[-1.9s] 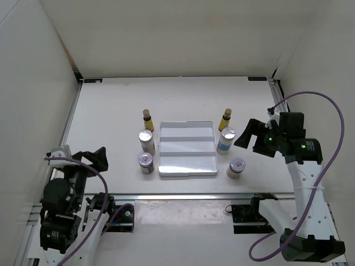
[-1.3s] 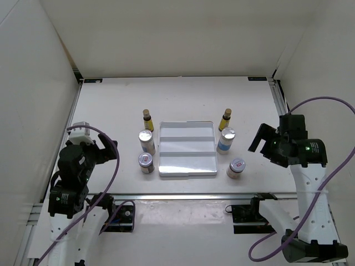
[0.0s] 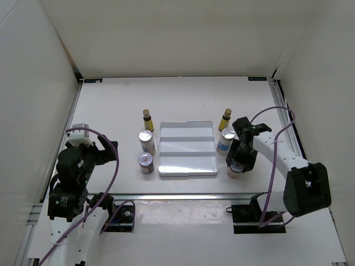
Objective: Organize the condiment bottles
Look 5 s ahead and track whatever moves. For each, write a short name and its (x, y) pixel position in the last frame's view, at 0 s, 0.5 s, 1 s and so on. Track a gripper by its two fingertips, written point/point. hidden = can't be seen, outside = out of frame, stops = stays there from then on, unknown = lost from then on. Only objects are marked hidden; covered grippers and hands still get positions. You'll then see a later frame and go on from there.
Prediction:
short jar with red-marked lid: (236, 168) (225, 160) (212, 158) (204, 161) stops
short jar with red-marked lid: (146, 163) (146, 163) (146, 163) (146, 163) (146, 163) (146, 163) (146, 163) (146, 163) (145, 163) (156, 163) (166, 162)
robot's left gripper: (96, 144)/(116, 141) (96, 144)/(116, 141) (96, 144)/(116, 141) (97, 146)/(117, 143) (100, 143)/(119, 139) (113, 147)/(129, 141) (130, 149)/(145, 147) (134, 155)/(151, 155) (138, 160)/(152, 159) (146, 155)/(161, 156) (160, 155)/(174, 157)
robot's right gripper: (229, 166)/(242, 171) (223, 159)/(237, 162) (203, 155)/(217, 156) (197, 158)/(210, 159) (193, 158)/(211, 159) (199, 152)/(220, 152) (204, 166)/(224, 164) (202, 169)/(222, 167) (202, 170)/(222, 168) stops

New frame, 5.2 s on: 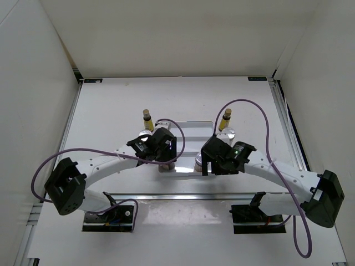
tall white shaker with blue label: (226, 140) hidden (226, 140) (225, 138) (221, 125) (209, 139) stops
tall white shaker with blue label: (147, 142) (147, 142) (147, 142) (147, 142) (147, 142) (147, 142) (147, 142) (147, 142) (147, 142) (147, 142) (149, 124)
robot's left gripper: (161, 156)/(176, 157) (158, 131)/(178, 133) (117, 138)/(138, 137) (116, 143)/(136, 142) (118, 145)/(138, 145) (118, 146)/(138, 145) (119, 147)/(139, 146) (127, 135)/(147, 134) (134, 132)/(152, 132) (139, 133)/(153, 133) (142, 115)/(155, 116)
robot's right gripper: (205, 172)/(225, 171) (214, 150)/(236, 151) (219, 136)/(238, 138) (221, 138)/(234, 139) (217, 124)/(231, 124) (206, 137)/(218, 136) (200, 140)/(220, 138) (216, 129)/(239, 129) (224, 148)/(246, 148) stops

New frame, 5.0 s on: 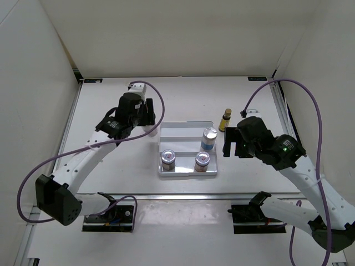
tall white shaker with blue label: (149, 124) (163, 127) (165, 138) stops
robot's left gripper: (142, 115)/(155, 116) (157, 120)/(170, 121) (159, 128)/(171, 129) (158, 128)/(175, 129) (147, 112)/(167, 112) (123, 124)/(143, 122) (124, 111)/(144, 109) (138, 91)/(157, 92) (134, 89)/(152, 90) (132, 90)/(150, 91) (133, 94)/(151, 96)
robot's right gripper: (224, 149)/(246, 149) (228, 153)/(250, 153) (230, 155)/(252, 155) (231, 157)/(254, 157) (233, 160)/(256, 161) (230, 160)/(253, 160) (224, 111)/(247, 115) (223, 96)/(241, 102) (220, 104)/(234, 108) (220, 109)/(233, 112) (221, 114)/(231, 117)

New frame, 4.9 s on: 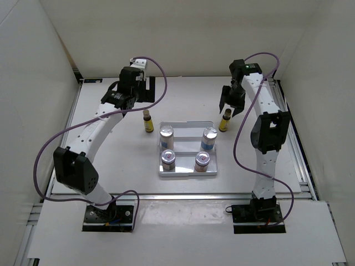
small yellow-label bottle: (225, 120) (225, 119) (218, 116) (201, 115) (202, 123) (204, 126) stops
robot's left gripper: (133, 92)/(152, 94) (133, 96)/(151, 99) (131, 102)/(150, 105) (127, 102)/(146, 105) (126, 102)/(145, 105) (126, 104)/(145, 106) (126, 102)/(145, 104) (128, 100)/(147, 101) (138, 93)/(156, 92) (137, 111)/(153, 107) (140, 116)/(152, 113)
robot's right gripper: (221, 113)/(232, 116) (224, 118)/(229, 119) (224, 105)/(230, 106) (199, 113)/(205, 114) (200, 124)/(206, 125) (203, 124)/(209, 125) (195, 119)/(213, 120) (204, 101)/(223, 104) (214, 98)/(234, 103) (218, 100)/(238, 105) (218, 101)/(237, 107)

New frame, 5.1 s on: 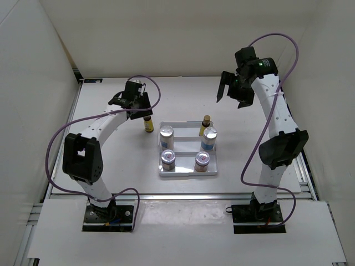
small yellow-label bottle: (148, 121) (148, 121) (148, 121) (148, 121) (148, 121) (148, 121) (151, 119) (154, 115) (162, 119) (167, 122) (170, 125)
robot's left gripper: (141, 116)/(151, 113) (144, 109)/(150, 108) (140, 111)/(154, 108) (142, 112)/(151, 110) (143, 112)/(152, 110) (145, 112)/(151, 111) (143, 109)/(149, 108) (148, 102)/(155, 102) (158, 111)/(164, 111) (163, 112)/(169, 112) (158, 115)/(175, 116)
robot's right gripper: (218, 101)/(238, 107) (218, 103)/(237, 109) (218, 107)/(238, 112) (221, 108)/(240, 113) (222, 109)/(241, 114) (222, 111)/(242, 117) (222, 114)/(241, 120) (222, 116)/(241, 121) stops

